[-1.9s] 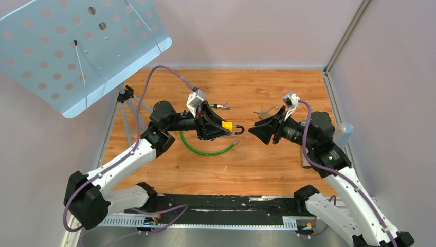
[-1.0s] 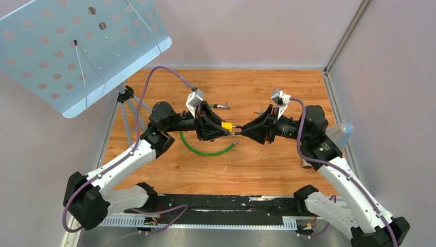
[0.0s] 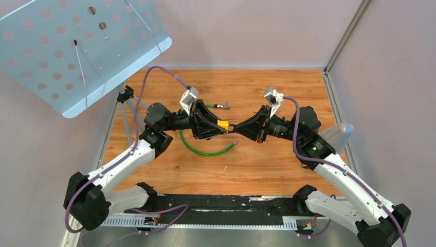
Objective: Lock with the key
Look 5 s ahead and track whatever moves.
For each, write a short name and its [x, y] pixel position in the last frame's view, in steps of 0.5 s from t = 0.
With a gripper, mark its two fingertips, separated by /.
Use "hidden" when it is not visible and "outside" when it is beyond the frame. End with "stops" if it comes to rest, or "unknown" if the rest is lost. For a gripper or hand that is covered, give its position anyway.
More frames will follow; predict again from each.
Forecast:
yellow padlock: [227, 126] [228, 119] [227, 116] [225, 115] [224, 116] [223, 115] [223, 115] [225, 117] [227, 126] [228, 128] [233, 121]
silver padlock keys: hidden hidden hidden hidden hidden hidden hidden [216, 122] [218, 132] stops
robot's left gripper: [229, 126]/[228, 132] [231, 120]/[231, 125] [231, 115]/[232, 119] [227, 114]/[229, 117] [226, 113]/[227, 115] [227, 111]/[227, 113] [227, 111]/[226, 112] [223, 116]/[227, 126] [220, 121]/[224, 136] [223, 130]/[224, 138] [222, 132]/[223, 135]
robot's right gripper: [231, 130]/[231, 129] [230, 122]/[230, 122] [232, 117]/[232, 116] [232, 113]/[239, 111] [229, 108]/[232, 108] [228, 110]/[229, 110] [229, 110]/[229, 110] [231, 112]/[231, 112] [232, 122]/[232, 121] stops

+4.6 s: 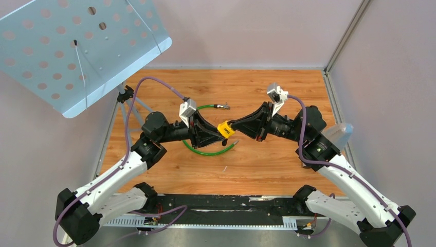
yellow padlock: [228, 128] [235, 118] [243, 108] [248, 105] [256, 107] [260, 128] [267, 144] [273, 148] stops
silver padlock keys: [219, 135] [218, 135] [218, 135] hidden hidden [261, 134] [262, 138] [263, 144] stops
robot's left gripper: [223, 133]/[224, 137] [222, 131]/[222, 134] [219, 130]/[220, 133] [230, 112]/[231, 113] [243, 103]/[244, 104] [252, 119]/[254, 119] [263, 138]/[265, 138] [264, 145]/[266, 144] [258, 145]/[268, 142] [230, 132]/[245, 129] [195, 129]/[214, 127]
robot's right gripper: [232, 125]/[232, 124] [234, 121]/[234, 120] [249, 106]/[250, 105] [254, 93]/[255, 93] [259, 103]/[259, 103] [262, 128]/[263, 129] [273, 142]/[273, 142] [278, 146]/[279, 149] [283, 141]/[289, 154] [274, 123]/[283, 131] [228, 128]/[239, 125]

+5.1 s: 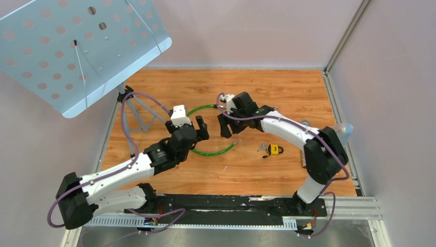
green cable lock: [206, 130] [206, 130] [206, 130] [208, 128] [213, 123] [217, 119] [216, 125] [217, 125] [222, 120] [223, 117] [223, 116]
silver cable lock keys: hidden hidden [228, 106] [230, 109] [237, 116] [243, 122] hidden hidden hidden [236, 127] hidden
robot's left gripper: [186, 127]/[205, 124] [150, 125]/[168, 117] [140, 127]/[159, 118] [137, 127]/[154, 118] [140, 128]/[156, 118] [172, 126]/[188, 121] [197, 125]/[209, 118] [211, 122]/[214, 120] [219, 114]/[219, 114] [222, 110]/[222, 109] [220, 108]/[220, 108]
robot's right gripper: [222, 135]/[232, 129] [204, 154]/[208, 145] [204, 157]/[206, 151] [203, 153]/[204, 153] [208, 129]/[209, 128] [210, 129]/[210, 128] [213, 137]/[214, 136] [214, 137]/[214, 137] [219, 137]/[225, 128] [232, 138]/[238, 131] [230, 140]/[231, 139]

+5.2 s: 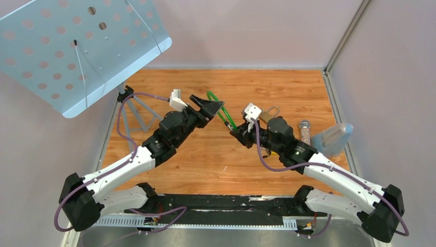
green cable lock: [224, 115] [223, 101] [222, 94] [222, 95] [224, 97] [225, 95] [227, 90] [232, 81] [232, 78] [228, 79] [224, 81]
silver cable lock keys: hidden [225, 122] [225, 124] [226, 129] [227, 135] [226, 132] [235, 134] [236, 130] [236, 130] [234, 128] [232, 128]
robot's left gripper: [214, 110]/[222, 102] [207, 118]/[220, 119] [208, 117]/[222, 116] [214, 114]/[225, 112] [217, 109]/[226, 107] [223, 109]/[224, 109] [234, 108]/[234, 107] [236, 103]/[236, 103] [237, 100]/[237, 100] [235, 100]/[235, 99] [231, 102]/[232, 101]
robot's right gripper: [231, 132]/[232, 130] [230, 117]/[231, 115] [230, 115]/[231, 113] [232, 116]/[233, 114] [233, 116]/[234, 114] [233, 116]/[234, 114] [230, 109]/[232, 107] [235, 102]/[237, 101] [235, 100]/[236, 98] [229, 100]/[230, 99] [224, 101]/[226, 99]

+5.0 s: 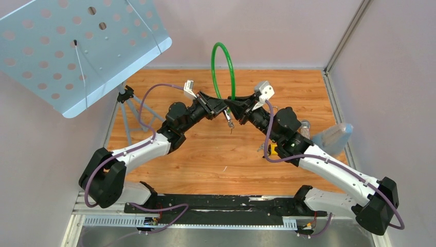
green cable lock: [223, 81] [227, 81] [222, 78] [220, 76] [219, 77] [217, 75] [220, 76] [229, 107] [234, 135] [234, 141] [234, 142]
silver cable lock keys: [232, 128] [232, 129] [231, 127] [230, 126] [228, 120] [229, 119] [234, 123] [238, 119] [234, 118] [231, 136] [230, 142]
robot's left gripper: [231, 102]/[232, 101] [229, 103]/[230, 102] [228, 100]/[228, 100] [227, 98]/[227, 97] [224, 98]/[225, 97] [220, 96]/[221, 95] [217, 92]/[218, 92] [217, 117]/[219, 116] [217, 145]/[219, 144] [213, 148]/[221, 146] [198, 142]/[214, 138]
robot's right gripper: [224, 101]/[226, 99] [229, 101]/[232, 99] [226, 112]/[238, 104] [225, 125]/[229, 121] [225, 121]/[226, 120] [227, 117]/[227, 117] [234, 126]/[235, 125] [240, 121]/[241, 120] [231, 121]/[233, 121] [231, 132]/[233, 132] [232, 134]/[240, 132]

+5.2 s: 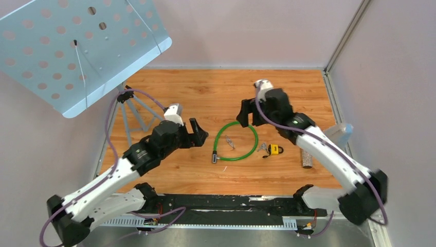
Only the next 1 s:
robot's left gripper: [190, 134]/[207, 133] [160, 134]/[177, 134] [149, 132]/[168, 131]
robot's right gripper: [237, 118]/[253, 114] [297, 105]/[320, 102] [320, 104]/[343, 104]

